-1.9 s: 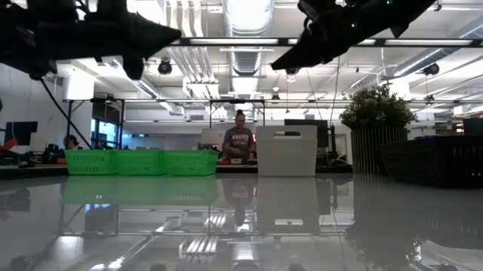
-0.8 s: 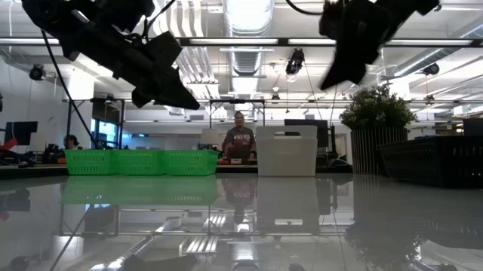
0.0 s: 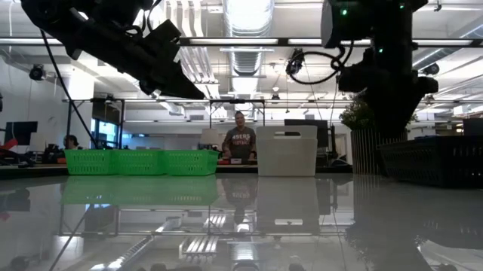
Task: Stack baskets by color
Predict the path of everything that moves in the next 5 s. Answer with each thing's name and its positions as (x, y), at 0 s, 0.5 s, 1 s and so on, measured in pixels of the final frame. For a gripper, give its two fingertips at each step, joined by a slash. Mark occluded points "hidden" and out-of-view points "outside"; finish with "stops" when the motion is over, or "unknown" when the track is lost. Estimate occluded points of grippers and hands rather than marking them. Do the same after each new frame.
small black slotted basket: (438, 159) (425, 148) (413, 138) (410, 125) (414, 112) (421, 119) (423, 144) (419, 162) stops
large black slotted basket: (436, 163) (424, 163) (411, 163) (405, 164) stops
robot's left gripper: (201, 95)/(201, 95) (200, 96)/(200, 96) (198, 99)/(198, 99) (198, 99)/(198, 99) (199, 99)/(199, 99) (199, 99)/(199, 99) (199, 99)/(199, 99) (199, 99)/(199, 99) (198, 96)/(198, 96) (181, 110)/(181, 110) (198, 76)/(198, 76)
robot's right gripper: (389, 139)/(396, 138) (391, 145)/(395, 145) (384, 134)/(385, 134) (361, 95)/(361, 95) (380, 95)/(380, 95) (385, 105)/(386, 105) (396, 125)/(396, 125) (377, 112)/(379, 111) (331, 74)/(332, 75) (323, 47)/(323, 48) (330, 42)/(329, 43)

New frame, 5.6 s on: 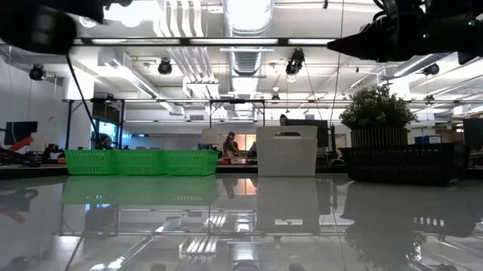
white plastic bin: hidden hidden hidden hidden hidden (28, 123) (118, 93) (227, 82) (259, 88) (266, 96) (270, 105)
robot's left gripper: (94, 13)/(94, 13) outside outside outside outside outside (115, 57)/(115, 57) (228, 61)/(228, 61) (260, 62)/(260, 62) (276, 89)/(276, 89) (278, 90)/(278, 90)

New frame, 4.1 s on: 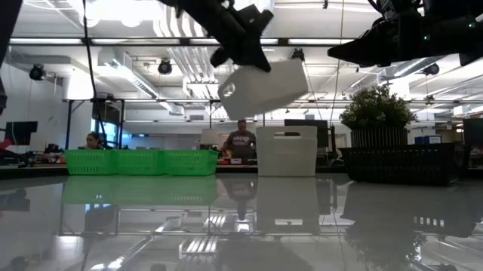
white plastic bin: (263, 90) (267, 98) (270, 107) (272, 110) (272, 110) (272, 116) (273, 122) (273, 126) stops
robot's left gripper: (266, 69)/(266, 69) (278, 90)/(278, 90) (278, 90)/(278, 90) (279, 88)/(279, 88) (279, 89)/(279, 88) (276, 86)/(283, 83) (255, 44)/(258, 40) (214, 63)/(218, 62) (196, 63)/(199, 61) (178, 54)/(180, 50) (165, 54)/(166, 50)
robot's right gripper: (329, 52)/(328, 52) (329, 51)/(328, 52) (329, 51)/(328, 52) (329, 48)/(328, 48) (329, 47)/(328, 47) (329, 47)/(328, 48) (320, 55)/(319, 56) (287, 60)/(288, 60) (263, 57)/(265, 57) (264, 71)/(267, 72) (235, 77)/(247, 82)

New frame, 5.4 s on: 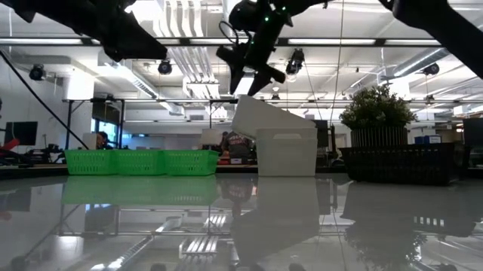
white plastic bin: (273, 126) (274, 126) (275, 125) (273, 114) (269, 98) (267, 84) (279, 83) (292, 83) (297, 90) (296, 106) (299, 114)
white plastic bin: (287, 152) (287, 152) (290, 152) (290, 150) (295, 151) (300, 152) stops
robot's right gripper: (233, 93)/(247, 97) (234, 104)/(246, 107) (239, 107)/(240, 108) (248, 94)/(248, 94) (254, 85)/(254, 85) (271, 69)/(271, 69) (284, 43)/(284, 43) (286, 53)/(286, 53) (299, 76)/(299, 76) (299, 97)/(299, 97) (299, 99)/(299, 99)

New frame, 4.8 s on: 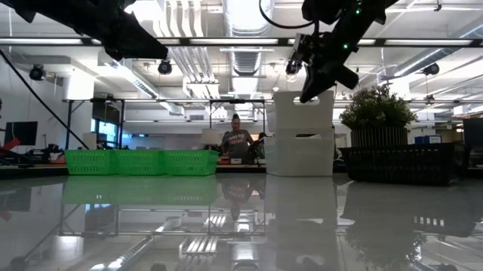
white plastic bin: (300, 114) (297, 113) (300, 123) (300, 126) (300, 126) (300, 139) stops
robot's left gripper: (165, 54)/(165, 51) (165, 54)/(165, 51) (165, 54)/(165, 51) (165, 54)/(165, 51) (165, 54)/(165, 51) (165, 54)/(165, 51) (165, 54)/(166, 51) (175, 48)/(178, 45) (195, 79)/(198, 76) (194, 118)/(195, 117) (191, 123)/(192, 123)
robot's right gripper: (300, 100)/(300, 100) (297, 100)/(297, 100) (300, 108)/(300, 108) (302, 111)/(302, 111) (302, 111)/(302, 111) (303, 112)/(301, 109) (292, 90)/(289, 87) (286, 92)/(285, 91) (281, 91)/(281, 91) (286, 81)/(286, 81) (325, 65)/(324, 65)

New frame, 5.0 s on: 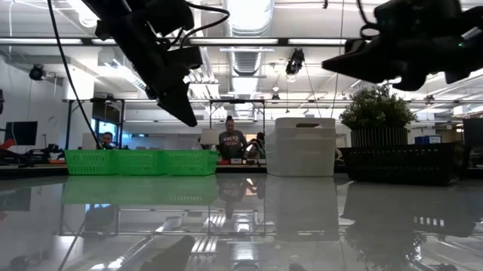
green slotted basket: (190, 163) (190, 163) (190, 163) (190, 163) (190, 163) (190, 163) (193, 157) (154, 121) (146, 137) (146, 143) (146, 149)
robot's left gripper: (191, 123)/(192, 123) (193, 121)/(196, 121) (162, 137)/(160, 140) (181, 124)/(175, 133) (200, 136)/(197, 141) (202, 156)/(199, 162) (205, 151)/(205, 152) (166, 117)/(166, 117) (157, 132)/(157, 132) (156, 138)/(156, 138) (158, 136)/(155, 138)
robot's right gripper: (325, 65)/(324, 65) (346, 48)/(346, 48) (343, 44)/(343, 44) (339, 36)/(338, 36) (334, 41)/(333, 41) stops

